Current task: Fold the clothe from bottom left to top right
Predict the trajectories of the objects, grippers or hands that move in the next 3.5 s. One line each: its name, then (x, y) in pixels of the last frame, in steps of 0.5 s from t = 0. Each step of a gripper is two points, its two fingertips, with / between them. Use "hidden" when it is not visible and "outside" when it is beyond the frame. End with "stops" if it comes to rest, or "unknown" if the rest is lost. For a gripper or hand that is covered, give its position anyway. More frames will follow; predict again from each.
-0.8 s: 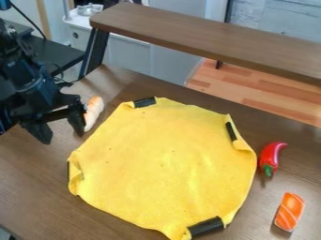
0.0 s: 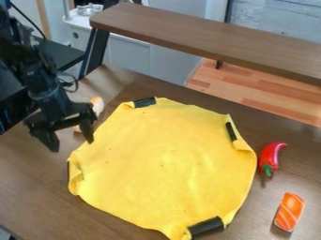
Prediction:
yellow cloth with black tabs: (164, 164) (164, 164) (164, 164) (170, 165) (180, 165) (189, 162) (198, 158) (203, 157)
black robot gripper: (56, 151)/(91, 143) (60, 163)/(84, 157) (65, 174)/(77, 170) (85, 165)/(92, 163) (114, 143)/(120, 140) (169, 137)/(175, 136) (207, 128)/(213, 127) (218, 121)/(225, 120)

